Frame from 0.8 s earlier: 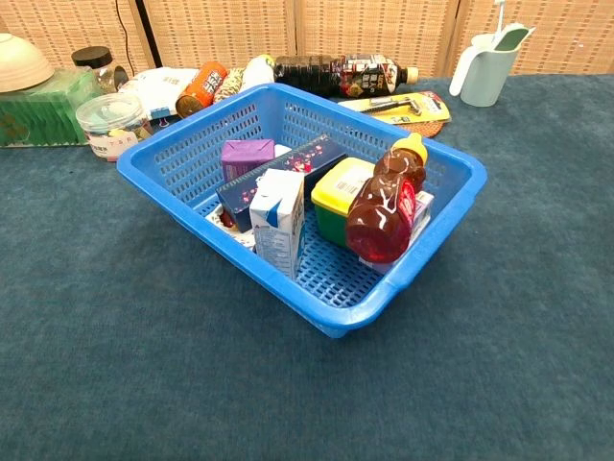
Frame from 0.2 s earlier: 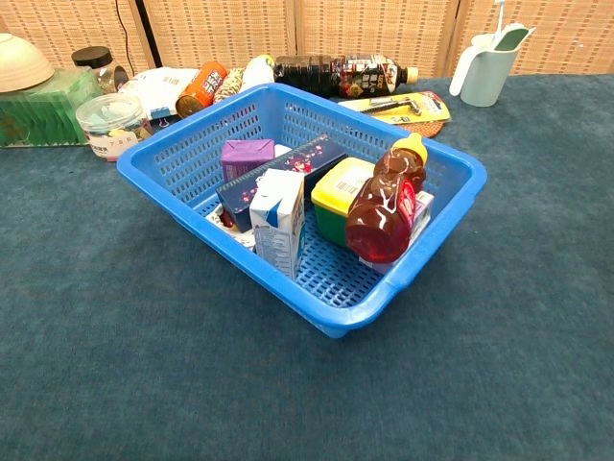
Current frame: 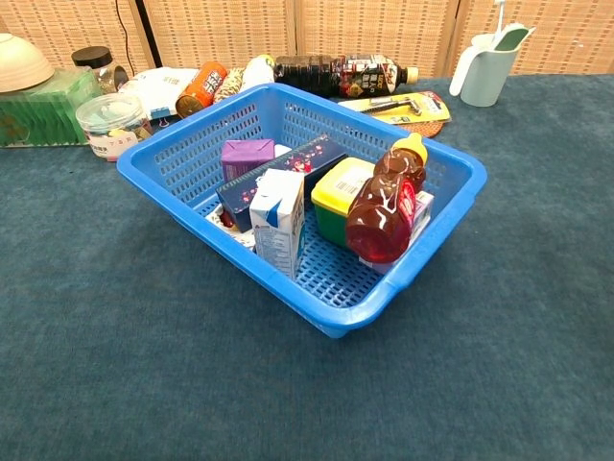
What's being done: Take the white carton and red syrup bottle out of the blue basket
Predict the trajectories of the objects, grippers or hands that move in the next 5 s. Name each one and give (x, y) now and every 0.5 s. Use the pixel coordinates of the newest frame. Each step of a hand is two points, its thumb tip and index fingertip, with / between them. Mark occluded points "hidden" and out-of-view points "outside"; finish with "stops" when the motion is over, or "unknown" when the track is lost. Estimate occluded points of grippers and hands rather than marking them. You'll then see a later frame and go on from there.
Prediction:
white carton: (278, 224) (278, 224) (278, 224) (278, 224) (278, 224) (283, 225) (263, 179) (378, 52) (472, 56) (503, 119) (503, 136)
five-fingered robot hand: outside (507, 155)/(542, 0) (350, 194)/(262, 57) (275, 233)/(210, 119) (279, 244)/(226, 142) (272, 235)/(259, 199) (252, 187)/(239, 144) (380, 54)/(365, 41) (471, 58)/(461, 41) (505, 130)/(478, 70) (500, 107)/(455, 18)

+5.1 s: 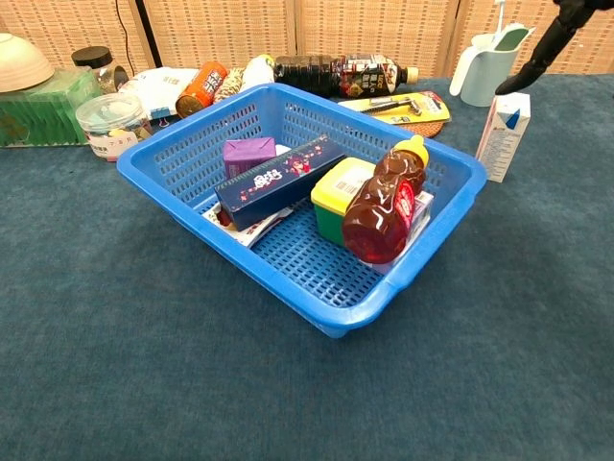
red syrup bottle with yellow cap: (385, 203) (385, 203) (385, 203) (385, 204) (383, 203) (378, 204) (374, 170) (424, 40) (541, 82) (575, 160) (571, 193)
five-fingered robot hand: (497, 92)/(451, 0) (472, 148)/(378, 37) (427, 216)/(318, 116) (412, 233)/(312, 147) (406, 231)/(342, 180) (394, 235)/(347, 192) (381, 188)/(342, 145) (428, 59)/(396, 11) (549, 95)/(528, 54) (594, 143)/(569, 110) (586, 92)/(584, 55)

